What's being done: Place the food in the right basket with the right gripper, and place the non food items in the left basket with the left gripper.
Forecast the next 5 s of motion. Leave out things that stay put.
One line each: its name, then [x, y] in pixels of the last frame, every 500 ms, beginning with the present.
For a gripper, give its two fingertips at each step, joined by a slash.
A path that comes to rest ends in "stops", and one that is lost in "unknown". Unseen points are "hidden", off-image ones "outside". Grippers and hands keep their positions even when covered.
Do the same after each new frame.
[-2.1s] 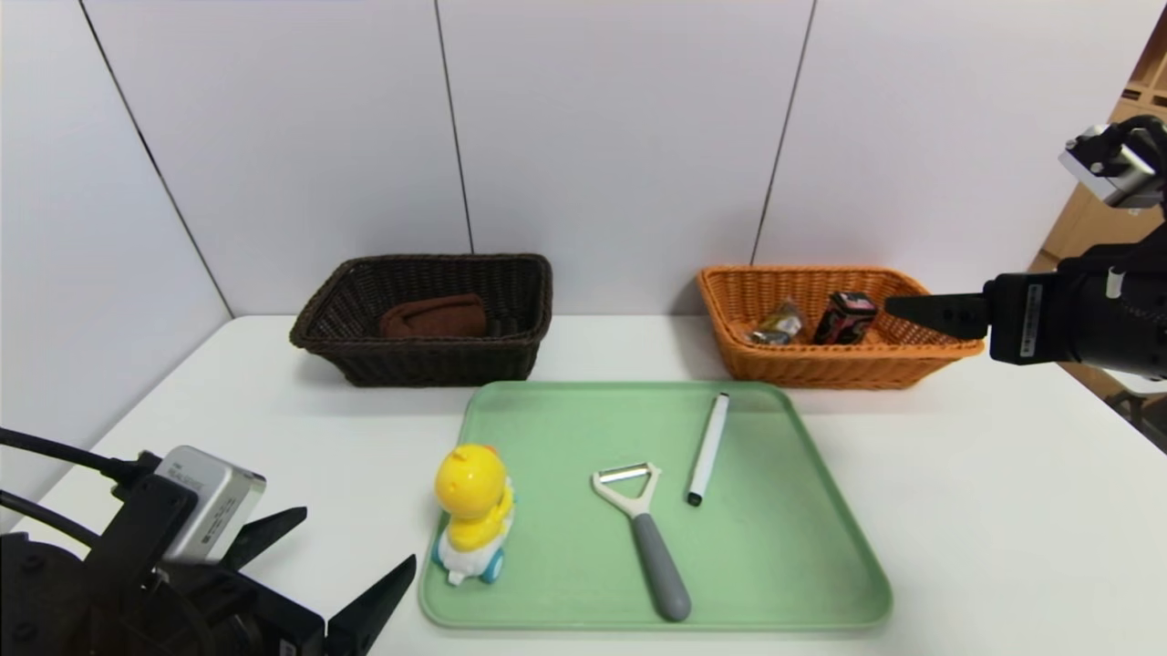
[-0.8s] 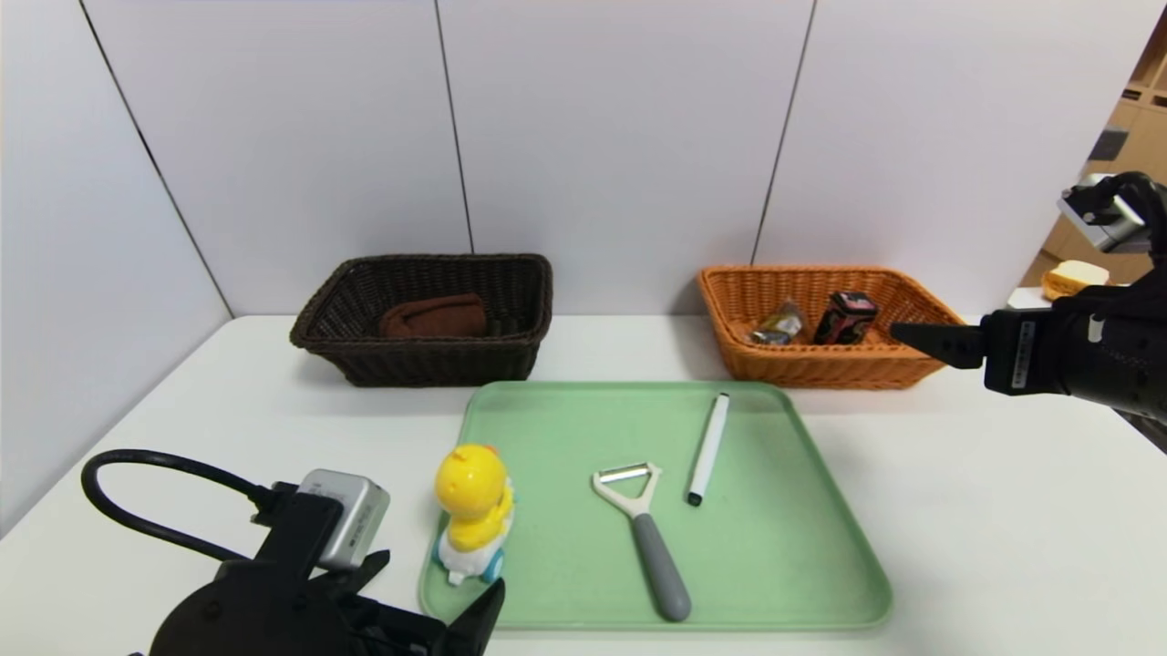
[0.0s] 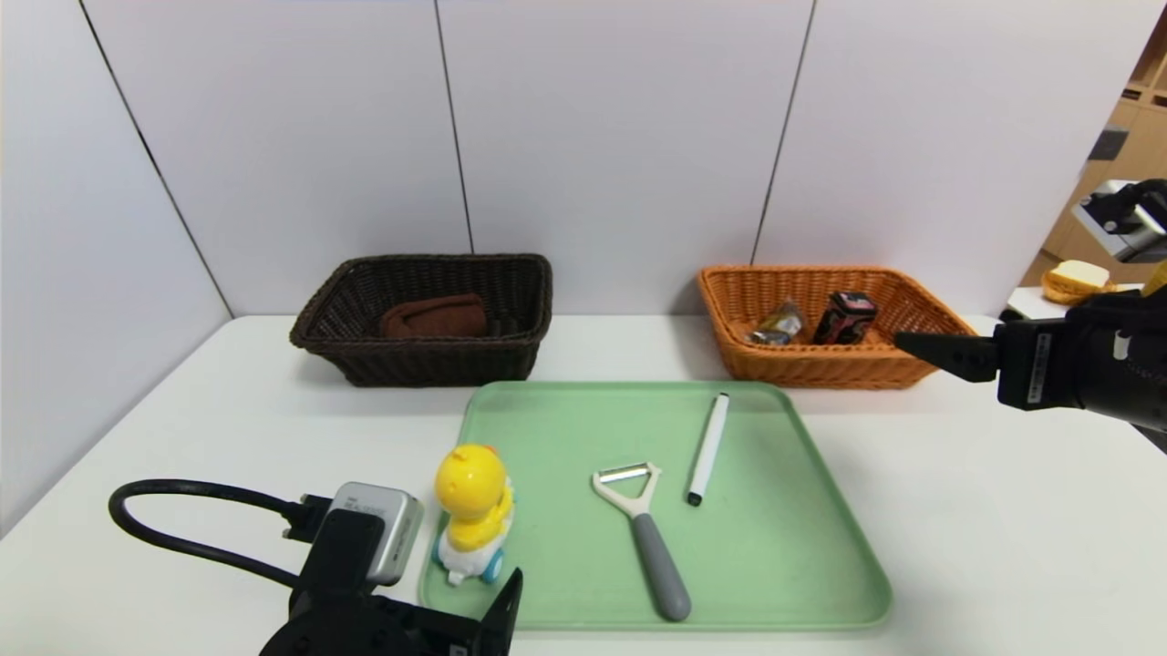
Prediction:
left gripper: [401, 552]/[522, 569] [413, 542]/[535, 551] [414, 545]/[532, 552] [414, 542]/[532, 547] [414, 530]/[529, 532] [428, 517]/[541, 519] [423, 515]/[532, 519] [422, 512]/[531, 513] [430, 503]/[540, 505] [437, 498]/[524, 499] [443, 494]/[509, 494]
right gripper: [893, 341]/[903, 337] [897, 339]/[906, 337] [897, 341]/[906, 339] [903, 346]/[912, 343] [903, 350]/[912, 348] [901, 354]/[910, 350] [897, 359]/[906, 357] [893, 361]/[903, 359] stops

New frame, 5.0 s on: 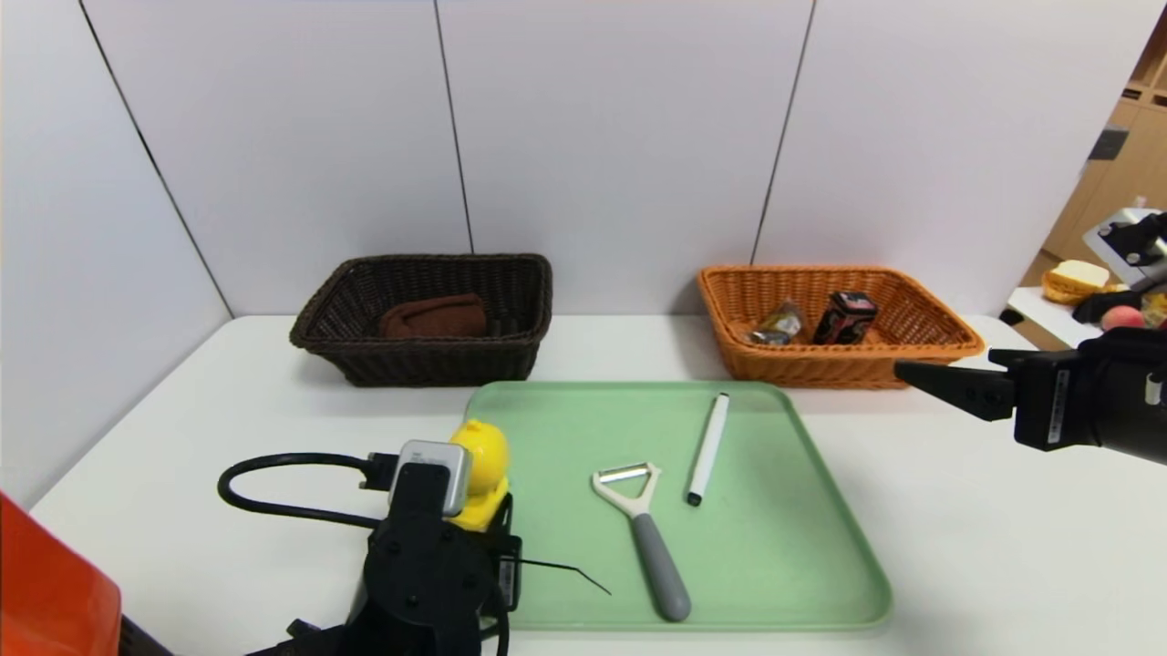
yellow duck toy: [474, 492] [469, 498] [476, 483] [405, 363] [334, 244] [286, 197] [334, 228] [363, 255] [368, 255] [363, 260] [357, 252]
left gripper: [443, 494]/[509, 494] [440, 486]/[506, 486] [449, 470]/[512, 470] [396, 372]/[454, 374] [343, 274]/[396, 277] [295, 227]/[341, 225] [333, 256]/[376, 253] [356, 281]/[396, 277] [361, 279]/[401, 275] [354, 284]/[394, 280] [348, 280]/[388, 276]
right gripper: [893, 370]/[903, 366] [893, 372]/[902, 370] [892, 374]/[901, 372] [887, 374]/[896, 373] [881, 375]/[891, 373] [879, 380]/[888, 379] [874, 381]/[883, 379] [872, 384]/[881, 382] [866, 370]/[875, 366] [864, 372]/[873, 370] [864, 377]/[873, 376]

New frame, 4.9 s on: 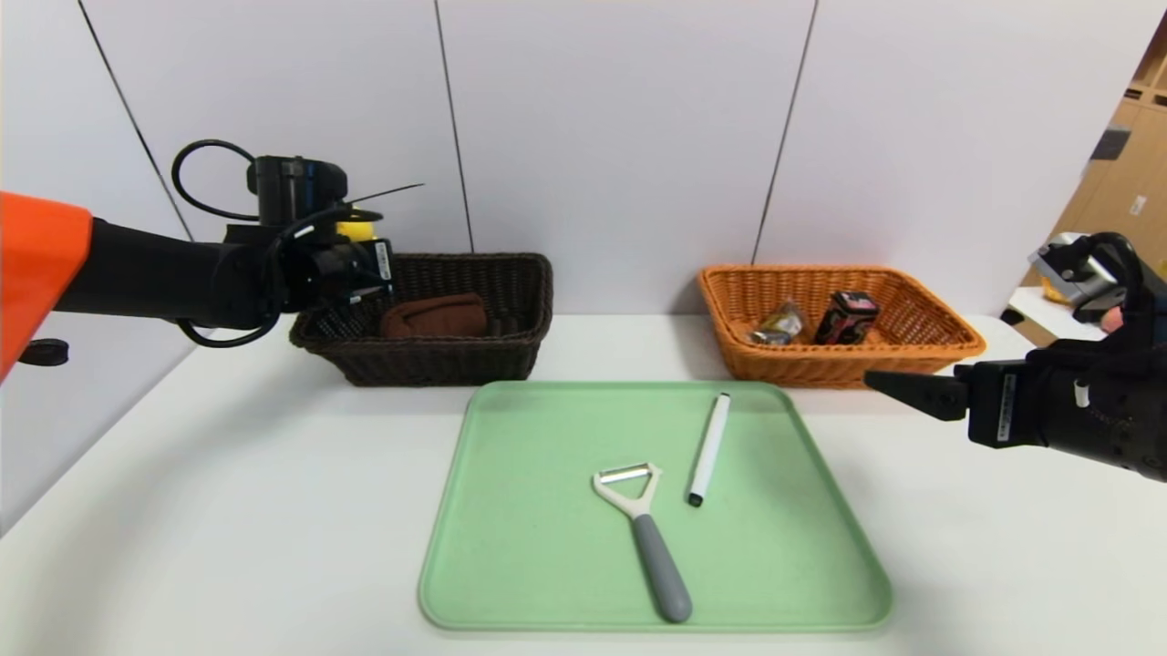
yellow duck toy: [357, 251] [358, 260] [365, 272] [380, 299] stops
left gripper: [348, 279]/[388, 275] [349, 287]/[389, 283] [354, 299]/[397, 293] [339, 291]/[404, 284] [351, 264]/[408, 263] [318, 323]/[352, 328] [241, 403]/[264, 407] [189, 450]/[208, 452] [179, 465]/[197, 468] [169, 480]/[186, 483] [168, 487]/[184, 490]
right gripper: [864, 377]/[873, 375] [864, 379]/[873, 377] [864, 379]/[873, 377] [864, 373]/[873, 371] [848, 336]/[857, 332] [779, 408]/[789, 398] [716, 473]/[726, 451] [677, 507]/[695, 476] [651, 534]/[688, 502] [625, 561]/[681, 527] [628, 561]/[674, 539]

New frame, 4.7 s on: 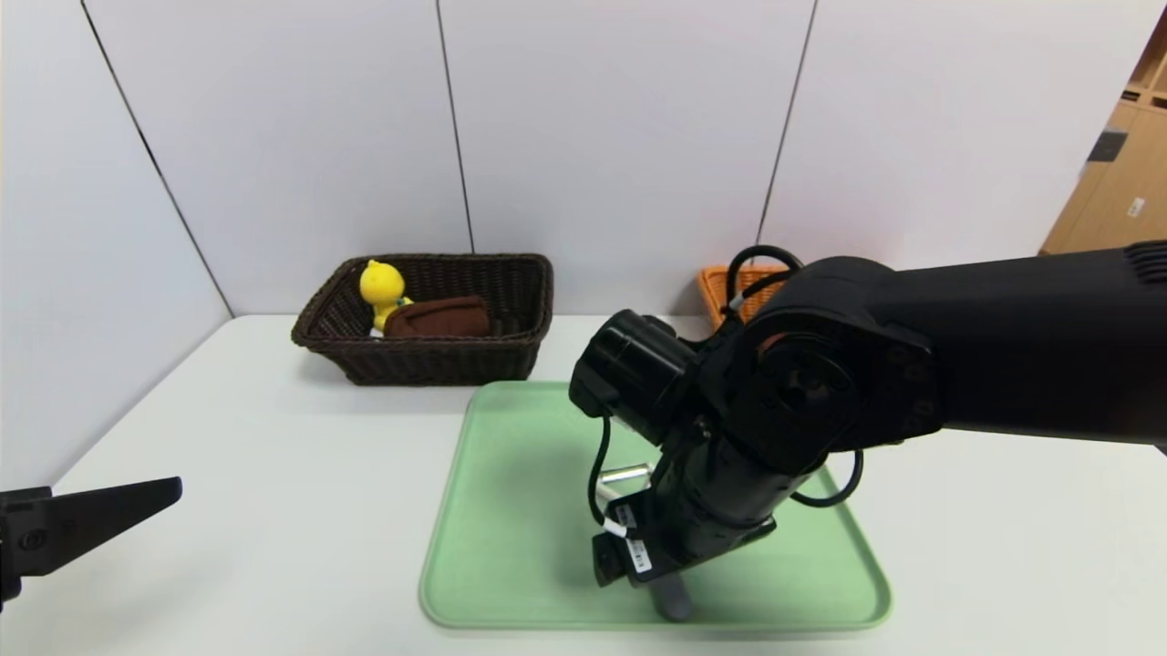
grey-handled peeler: [645, 538] [645, 539] [621, 473] [584, 375] [547, 276] [528, 274] [513, 288] [502, 299] [496, 306] stops
left gripper: [166, 485]/[182, 488] [169, 487]/[185, 491] [170, 487]/[187, 491] [171, 486]/[188, 490] [171, 485]/[189, 489] [206, 466]/[225, 469] [247, 444]/[266, 447] [298, 389]/[323, 393] [362, 297]/[397, 301] [467, 247]/[512, 250] [625, 329]/[678, 325]
right gripper: [616, 570]/[678, 536] [634, 557]/[671, 541] [614, 487]/[639, 478] [576, 390]/[593, 380] [538, 292]/[548, 283] [520, 288]/[532, 279] [506, 299]/[520, 290] [527, 264]/[544, 256] [589, 177]/[608, 171] [723, 152]/[741, 147] [926, 290]/[938, 281]

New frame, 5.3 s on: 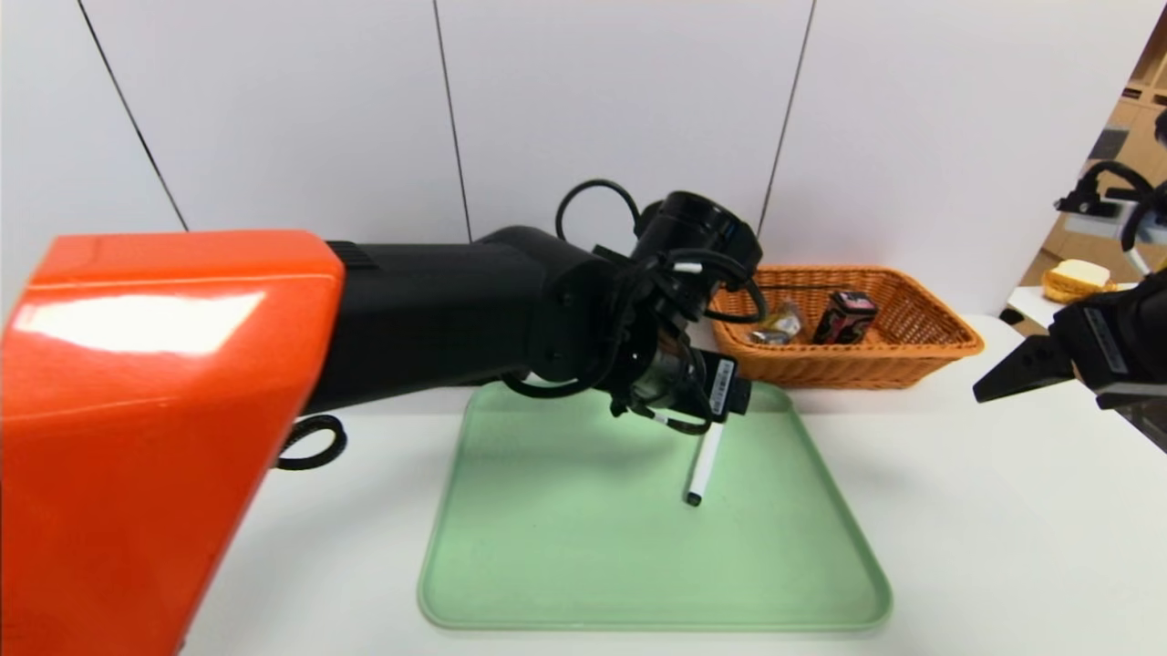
white marker pen: [707, 448] [707, 448] [707, 448] [707, 448] [707, 448] [700, 443] [622, 361] [543, 279] [476, 251] [451, 288] [450, 297]
left gripper: [686, 408]/[744, 401] [684, 463]/[761, 461] [685, 465]/[761, 466] [686, 463]/[759, 468] [694, 462]/[732, 465] [693, 455]/[711, 457] [617, 369]/[635, 367] [541, 283]/[558, 278] [474, 253]/[491, 246] [447, 292]/[464, 285] [440, 304]/[465, 295]
right gripper: [974, 394]/[985, 383] [943, 428]/[954, 424] [943, 441]/[954, 437] [945, 452]/[956, 448] [947, 452]/[958, 448] [950, 452]/[961, 448] [950, 451]/[961, 448] stops

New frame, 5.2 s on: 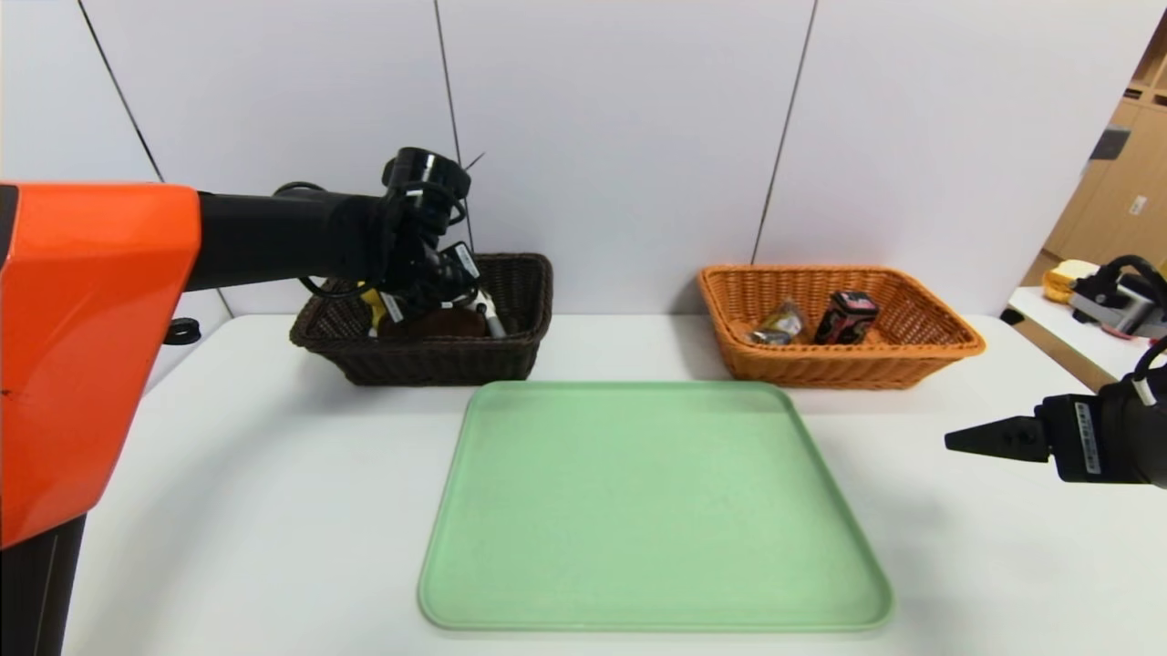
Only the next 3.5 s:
left gripper: [438, 306]/[467, 295] [373, 231]/[422, 216] [323, 162]/[357, 166] outside outside outside outside outside
right gripper: [945, 441]/[955, 437] [962, 410]/[973, 407] [1031, 402]/[1042, 398] [1105, 403]/[1116, 399] outside outside outside outside

